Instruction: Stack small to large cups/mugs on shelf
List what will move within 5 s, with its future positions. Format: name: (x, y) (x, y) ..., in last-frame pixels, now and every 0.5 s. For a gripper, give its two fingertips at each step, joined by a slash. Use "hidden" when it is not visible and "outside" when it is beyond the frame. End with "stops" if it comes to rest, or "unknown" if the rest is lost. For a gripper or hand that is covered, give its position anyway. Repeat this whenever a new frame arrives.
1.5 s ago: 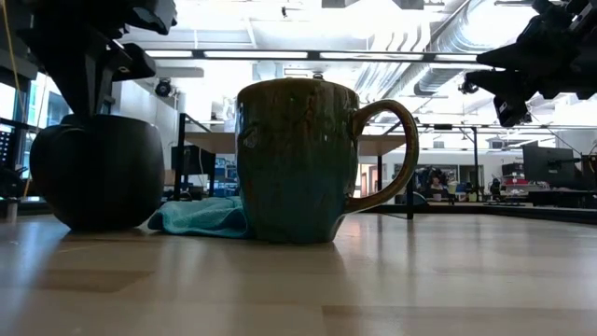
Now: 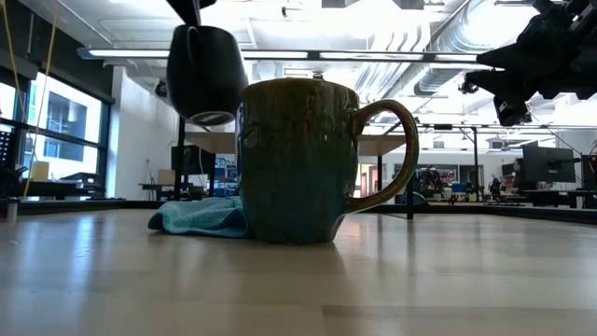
black mug with green interior: (207, 76) (201, 123) (194, 171) (194, 171) (194, 171) (194, 171) (192, 171) (189, 171) (186, 171) (192, 134) (211, 95)
robot's left gripper: (202, 32)/(202, 32) (228, 38)/(228, 38) (214, 109)/(214, 109) (217, 111)/(217, 111) (195, 110)/(195, 110) (181, 125)/(178, 124) (174, 138)/(164, 135) (175, 162)/(165, 161) (180, 171)/(179, 171) (179, 138)/(178, 138) (194, 68)/(194, 68)

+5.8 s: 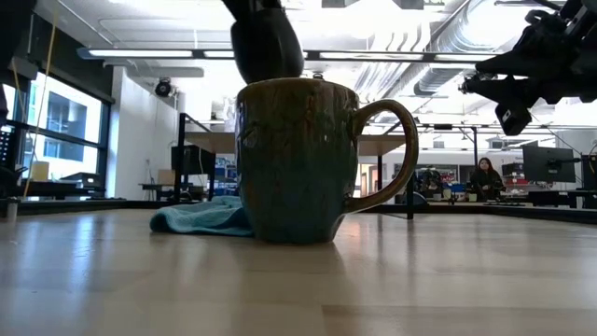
black mug with green interior: (268, 49) (278, 70) (285, 81) (288, 89) (285, 91) (285, 91) (285, 101) stops
robot's left gripper: (255, 38)/(255, 38) (270, 61)/(270, 61) (276, 77)/(276, 77) (279, 88)/(279, 88) (278, 88)/(278, 88) (279, 89)/(278, 89) (282, 96)/(281, 96) (279, 97)/(279, 97) (281, 97)/(280, 97) (284, 100)/(282, 100) (284, 101)/(283, 101)

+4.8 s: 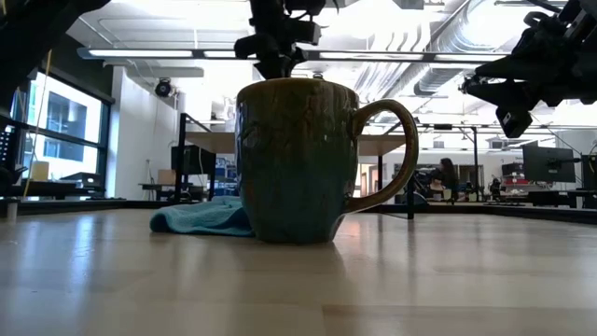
robot's left gripper: (284, 101)/(283, 101) (285, 101)/(283, 101) (286, 101)/(283, 101) (285, 101)/(282, 102) (293, 83)/(291, 84) (290, 85)/(287, 86) (288, 86)/(286, 87) (286, 87)/(284, 88) stops

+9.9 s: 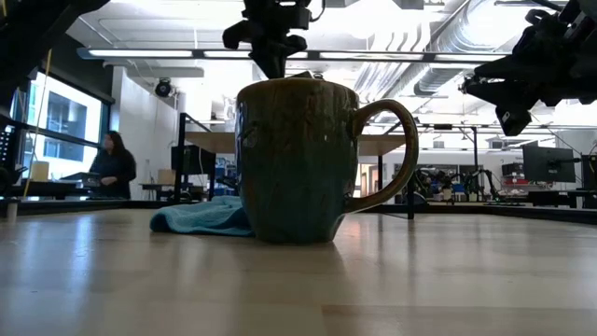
robot's left gripper: (279, 87)/(279, 87) (283, 85)/(283, 85) (277, 87)/(277, 87) (276, 93)/(276, 93) (278, 93)/(277, 93) (282, 92)/(281, 92) (285, 91)/(283, 92) (285, 91)/(283, 92) (287, 91)/(285, 92) (288, 90)/(286, 91) (292, 89)/(287, 91)

